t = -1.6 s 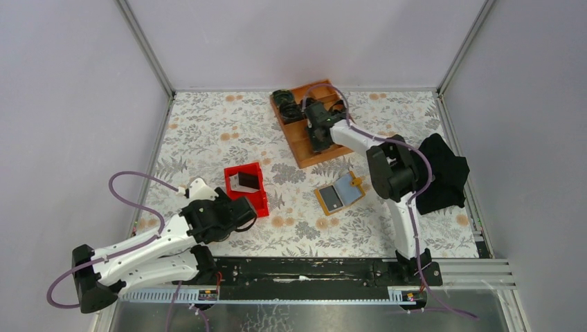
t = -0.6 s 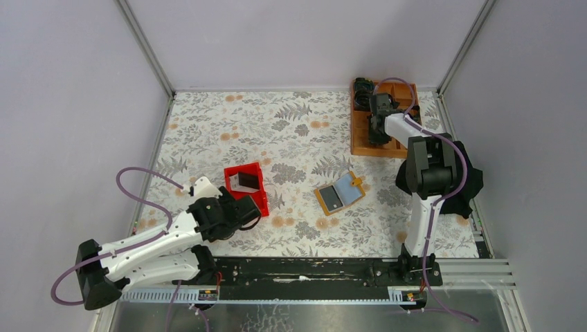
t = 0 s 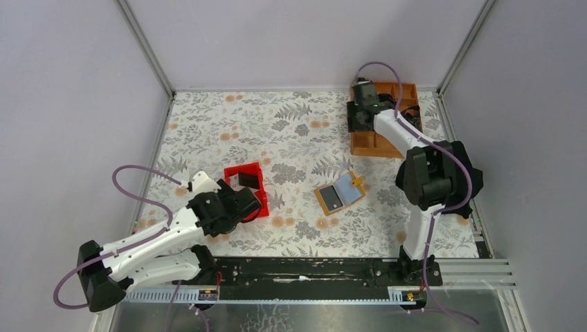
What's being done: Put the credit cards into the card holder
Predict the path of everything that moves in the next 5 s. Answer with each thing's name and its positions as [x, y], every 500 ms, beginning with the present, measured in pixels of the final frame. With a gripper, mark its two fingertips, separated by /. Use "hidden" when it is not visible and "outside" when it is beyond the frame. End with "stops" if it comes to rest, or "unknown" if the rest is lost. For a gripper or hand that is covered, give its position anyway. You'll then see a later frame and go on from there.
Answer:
red plastic bin: [247, 190] [247, 190] [248, 189] [252, 187] [256, 184] [259, 183] [260, 182] [265, 179] [270, 175] stops
robot's left gripper: [222, 209]/[234, 198] [220, 215]/[224, 210] [217, 217]/[220, 214] [220, 202]/[222, 198] [235, 197]/[236, 193] [236, 192]/[239, 187] [231, 188]/[233, 183] [241, 180]/[243, 175] [246, 174]/[249, 169] [243, 174]/[246, 168] [241, 179]/[244, 173]
robot's right gripper: [354, 129]/[368, 128] [317, 133]/[330, 129] [279, 140]/[290, 134] [275, 149]/[286, 142] [269, 155]/[280, 149] [255, 169]/[265, 162] [249, 174]/[257, 167] [246, 171]/[255, 164] [255, 163]/[264, 157] stops

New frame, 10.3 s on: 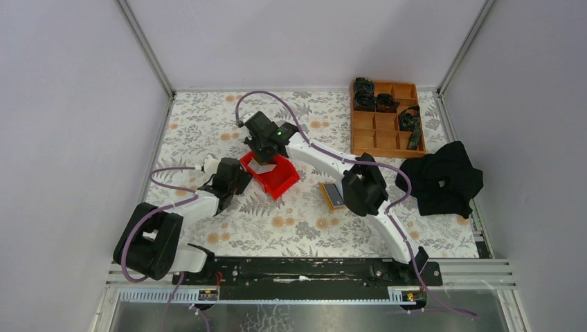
red plastic bin: [270, 174] [271, 174] [274, 172] [279, 168] [281, 166] stops
black credit card: hidden hidden hidden hidden [278, 152] [280, 150] [286, 139] [293, 161] [300, 179] [294, 187] [292, 190]
robot's left gripper: [247, 178]/[250, 173] [247, 178]/[250, 173] [247, 178]/[251, 173] [247, 178]/[251, 173] [248, 178]/[251, 173] [248, 175]/[251, 170] [248, 159]/[256, 152] [261, 162]/[270, 160] [276, 176]/[284, 177] [282, 182]/[290, 184] [287, 185]/[293, 187]
robot's right gripper: [260, 159]/[261, 158] [259, 162]/[261, 161] [265, 159]/[266, 158] [270, 154]/[272, 153] [278, 148]/[279, 147] [284, 147]/[284, 147] [284, 136]/[284, 136] [298, 162]/[298, 162] [303, 175]/[303, 175] [297, 182]/[297, 182] [295, 185]/[295, 185]

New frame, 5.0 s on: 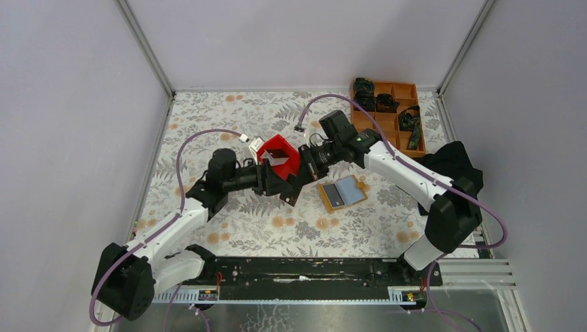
black credit card: [292, 191] [292, 191] [293, 190] [295, 188] [314, 193] [331, 192] [334, 191] stops
robot's left gripper: [287, 184]/[293, 186] [290, 188]/[292, 189] [292, 188]/[292, 188] [292, 185]/[292, 185] [314, 194]/[314, 194] [329, 191]/[329, 191] [331, 189]/[331, 189] [332, 189]/[332, 189] [331, 194]/[331, 194] [330, 194]/[330, 194] [334, 190]/[334, 190]
robot's right gripper: [294, 185]/[294, 185] [294, 185]/[294, 185] [296, 182]/[300, 181] [308, 174]/[315, 172] [348, 174]/[350, 174] [361, 178]/[361, 178] [362, 182]/[362, 182] [363, 188]/[363, 188] [362, 192]/[362, 192] stops

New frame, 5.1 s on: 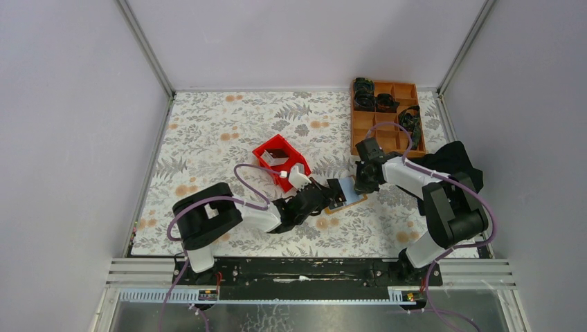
robot's right gripper: [359, 192]/[359, 192] [363, 191]/[367, 192] stops

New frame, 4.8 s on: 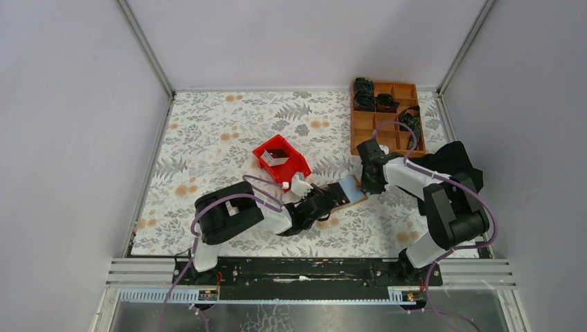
tan and blue card holder: [343, 194] [343, 194] [344, 194] [344, 193] [342, 193] [333, 192] [327, 189] [325, 187] [323, 189] stops
robot's left gripper: [335, 192]/[335, 192] [335, 192]/[335, 192] [343, 192]/[343, 192] [344, 193]/[351, 189] [339, 191]/[349, 187] [327, 187]/[339, 184] [322, 187]/[331, 184] stops
robot's right gripper: [367, 192]/[371, 192] [367, 192]/[371, 192] [367, 192]/[371, 192] [367, 192]/[371, 192] [364, 192]/[369, 192] [356, 191]/[360, 192] [349, 191]/[353, 191] [347, 191]/[351, 191] [343, 193]/[348, 193] stops

